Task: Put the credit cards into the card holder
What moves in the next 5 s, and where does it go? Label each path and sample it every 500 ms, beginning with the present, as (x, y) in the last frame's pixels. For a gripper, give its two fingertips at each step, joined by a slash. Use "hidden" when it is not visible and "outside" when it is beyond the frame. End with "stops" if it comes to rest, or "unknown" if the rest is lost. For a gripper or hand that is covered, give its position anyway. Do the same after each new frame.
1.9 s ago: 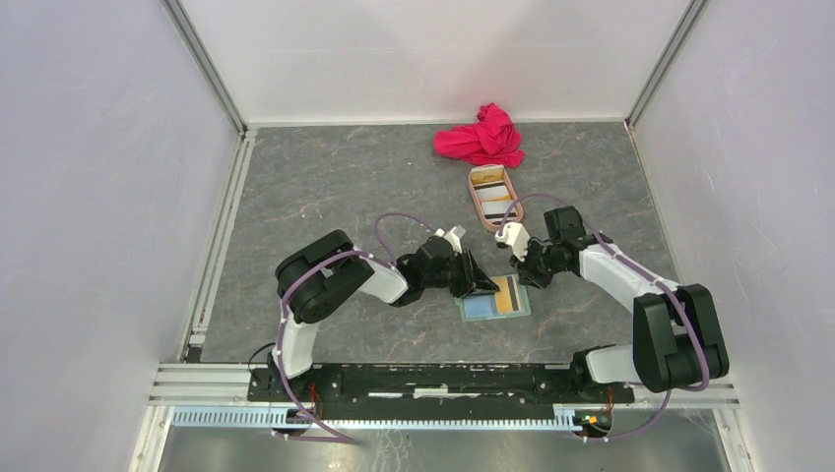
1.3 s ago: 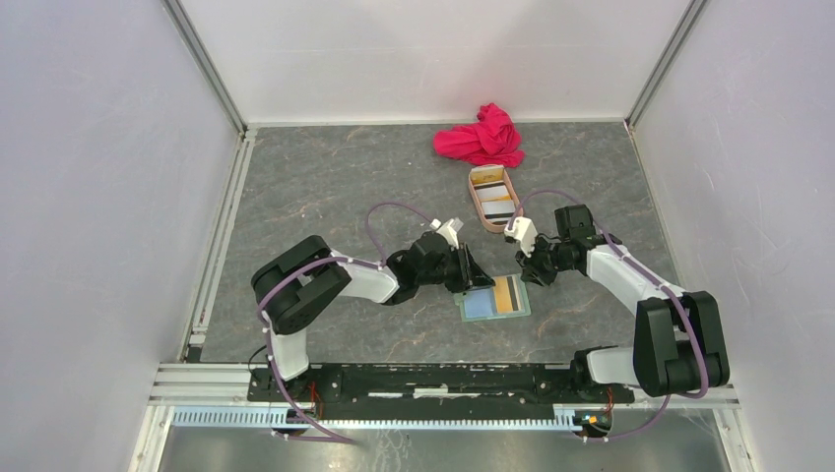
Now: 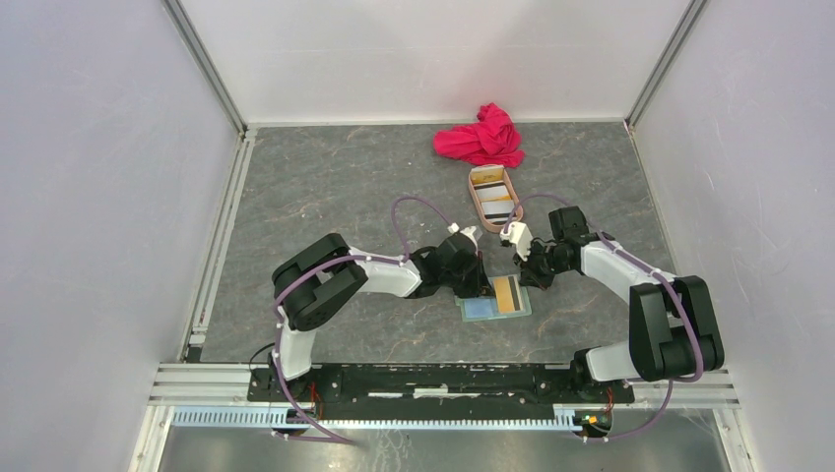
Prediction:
robot's left gripper: (494, 295)/(494, 295) (490, 289)/(490, 289) (458, 220)/(487, 236) (421, 192)/(449, 210) (425, 205)/(448, 226) stops
robot's right gripper: (519, 282)/(519, 282) (525, 276)/(525, 275) (517, 263)/(520, 250) (510, 208)/(505, 172) (497, 175)/(491, 143) (493, 178)/(490, 149) (492, 174)/(490, 149) (490, 177)/(488, 155) (488, 175)/(487, 158) stops

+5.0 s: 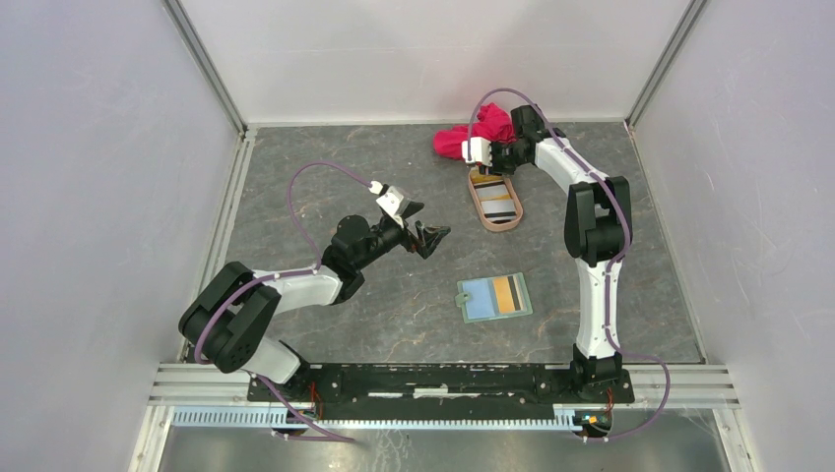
orange credit card: (487, 175) (487, 173) (485, 170) (483, 166) (483, 163) (484, 164) (488, 187) (491, 225) (487, 245) (480, 247) (480, 252)
robot's left gripper: (425, 205)/(448, 227) (425, 205)/(448, 227) (425, 204)/(449, 226) (425, 204)/(449, 226) (425, 204)/(449, 226) (425, 204)/(449, 226) (425, 205)/(448, 227) (430, 224)/(443, 238) (442, 253)/(450, 257) (469, 252)/(473, 252) (478, 256)/(478, 256)
robot's right gripper: (488, 172)/(487, 162) (488, 168)/(488, 161) (489, 168)/(489, 168) (489, 169)/(489, 169) (493, 158)/(493, 158) (491, 162)/(491, 162) (492, 170)/(492, 170) (498, 223)/(498, 223) (495, 244)/(495, 244) (489, 244)/(489, 244) (486, 249)/(488, 248)

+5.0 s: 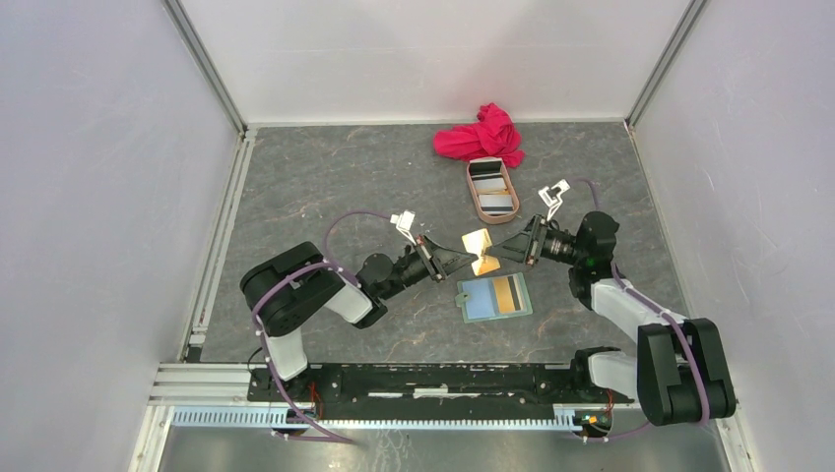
orange credit card: (480, 252) (481, 263) (481, 263) (490, 266) (499, 273) (504, 278) (506, 283) (505, 287) (503, 291) stops
robot's left gripper: (477, 255)/(477, 255) (477, 266)/(477, 266) (477, 268)/(477, 268) (446, 244)/(455, 252) (406, 257)/(426, 264) (442, 288)/(463, 294) (440, 295)/(463, 299) (451, 294)/(470, 298) stops
robot's right gripper: (486, 249)/(488, 248) (486, 251)/(487, 245) (486, 255)/(486, 255) (496, 258)/(496, 258) (505, 266)/(505, 266) (510, 270)/(510, 270) (512, 276)/(512, 276) (510, 279)/(510, 279) (508, 282)/(508, 282) (512, 281)/(512, 281) (508, 288)/(508, 288)

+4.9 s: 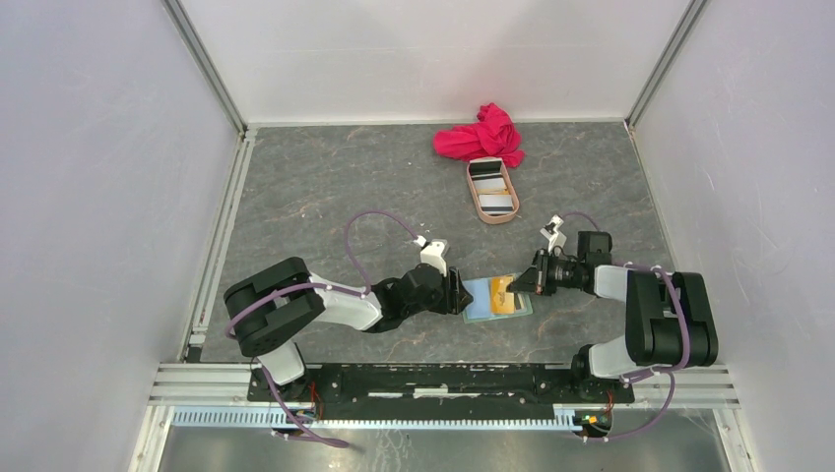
orange credit card: (502, 295) (500, 296) (493, 297) (492, 298) (491, 299) (490, 299) (490, 299) (491, 299) (491, 299) (488, 299) (482, 300)
robot's right gripper: (508, 287)/(508, 287) (505, 289)/(505, 289) (498, 289)/(498, 289) (491, 289)/(493, 289) (492, 288)/(496, 286) (490, 289)/(496, 285) (488, 292)/(496, 286) (491, 297)/(499, 290) (493, 300)/(500, 293) (493, 305)/(499, 299) (488, 313)/(493, 307)

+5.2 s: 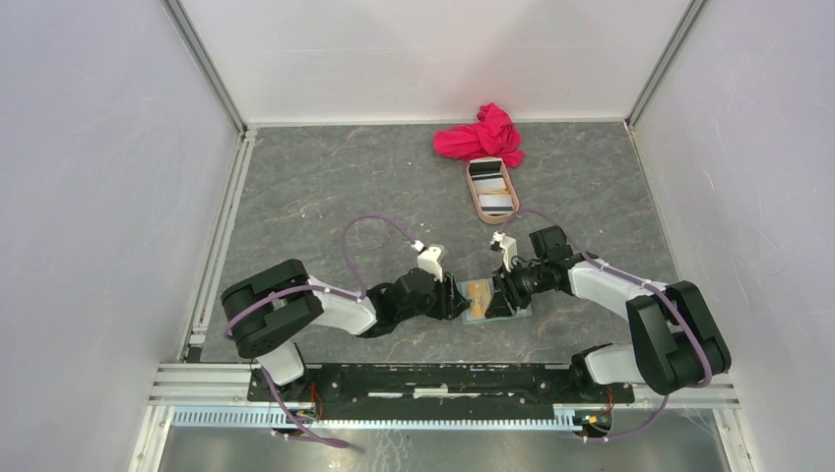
robot's right gripper: (485, 314)/(492, 306) (487, 307)/(495, 290) (496, 291)/(496, 291) (492, 296)/(492, 296) (505, 281)/(505, 279) (516, 282)/(520, 276) stops

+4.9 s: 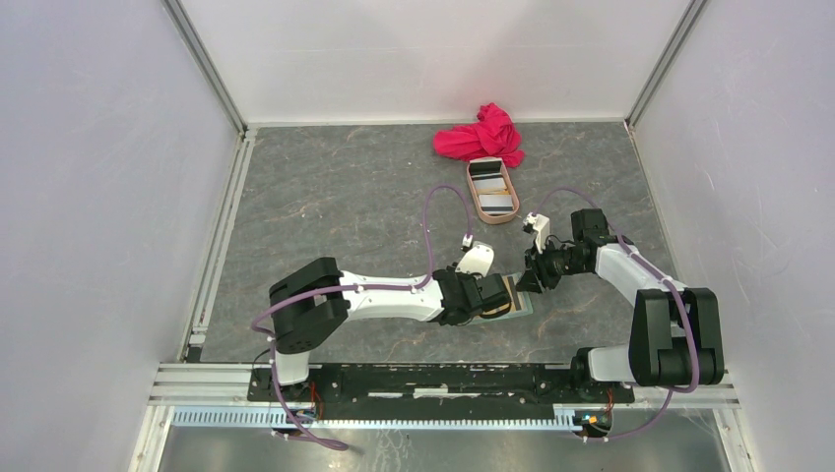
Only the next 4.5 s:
robot's left gripper: (451, 294)/(457, 296) (453, 294)/(455, 294) (447, 299)/(447, 299) (452, 300)/(452, 300) (456, 302)/(456, 302) (458, 301)/(458, 301) (462, 301)/(462, 301) (473, 296)/(473, 296) (467, 296)/(467, 296) (460, 298)/(460, 298)
robot's right gripper: (515, 287)/(520, 280) (515, 288)/(520, 281) (518, 287)/(525, 278) (520, 288)/(527, 282) (514, 293)/(520, 289) (517, 291)/(517, 291) (523, 285)/(523, 285) (534, 261)/(534, 261) (507, 273)/(507, 273) (484, 295)/(484, 294)

